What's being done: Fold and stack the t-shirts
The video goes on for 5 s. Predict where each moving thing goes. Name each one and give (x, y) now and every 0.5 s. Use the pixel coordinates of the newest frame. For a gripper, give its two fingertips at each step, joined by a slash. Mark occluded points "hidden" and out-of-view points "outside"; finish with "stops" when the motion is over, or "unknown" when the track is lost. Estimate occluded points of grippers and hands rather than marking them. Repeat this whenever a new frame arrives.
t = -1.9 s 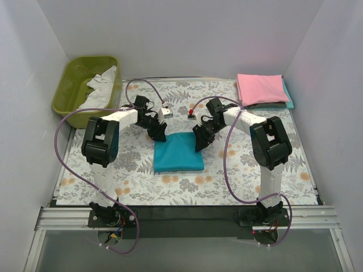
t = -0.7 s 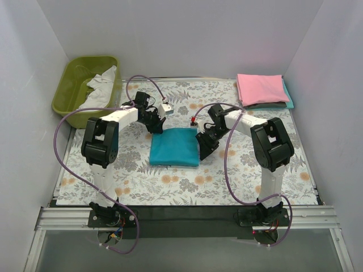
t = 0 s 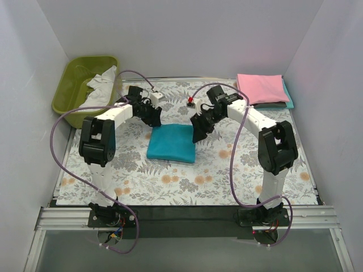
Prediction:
folded teal t-shirt: (172, 143) (173, 144) (179, 134) (180, 137) (178, 137) (179, 136) (180, 134) (180, 134) (180, 134) (182, 133) (184, 133)
robot's left gripper: (157, 122)/(161, 125) (165, 134)/(169, 134) (165, 127)/(168, 125) (175, 155)/(178, 152) (165, 144)/(167, 142) (168, 125)/(170, 123) (166, 118)/(172, 121) (193, 145)/(196, 154) (196, 147)/(196, 149) (198, 140)/(199, 142) (202, 136)/(202, 137)
robot's right gripper: (192, 142)/(196, 137) (181, 149)/(185, 146) (188, 139)/(191, 136) (186, 150)/(187, 150) (189, 136)/(190, 135) (187, 122)/(189, 122) (196, 115)/(203, 115) (213, 131)/(224, 133) (208, 135)/(220, 140) (205, 129)/(213, 138) (196, 125)/(202, 137)

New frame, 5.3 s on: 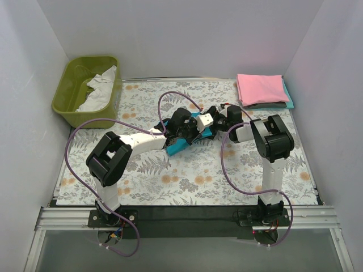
folded teal t-shirt: (184, 133) (192, 126) (209, 109) (238, 90) (247, 83) (255, 80) (257, 83) (260, 87) (261, 89) stops
robot's left gripper: (202, 136)/(202, 137) (195, 134)/(200, 142) (174, 125)/(182, 133) (169, 130)/(182, 142) stops
robot's right gripper: (193, 122)/(198, 131) (196, 122)/(197, 123) (218, 98)/(219, 98) (239, 82)/(241, 82) (250, 73)/(251, 72) (259, 70)/(261, 70) (269, 71)/(271, 70) (271, 79)/(273, 79) (274, 84)/(286, 84) (282, 78)/(302, 74) (278, 79)/(284, 78)

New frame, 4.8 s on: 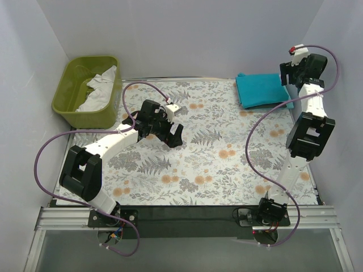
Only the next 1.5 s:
robot's left gripper: (170, 132)/(183, 144) (170, 133)/(183, 144) (169, 131)/(182, 142) (156, 123)/(171, 127)
robot's right gripper: (282, 77)/(297, 72) (273, 93)/(277, 93) (277, 94)/(289, 93) (271, 77)/(290, 71)

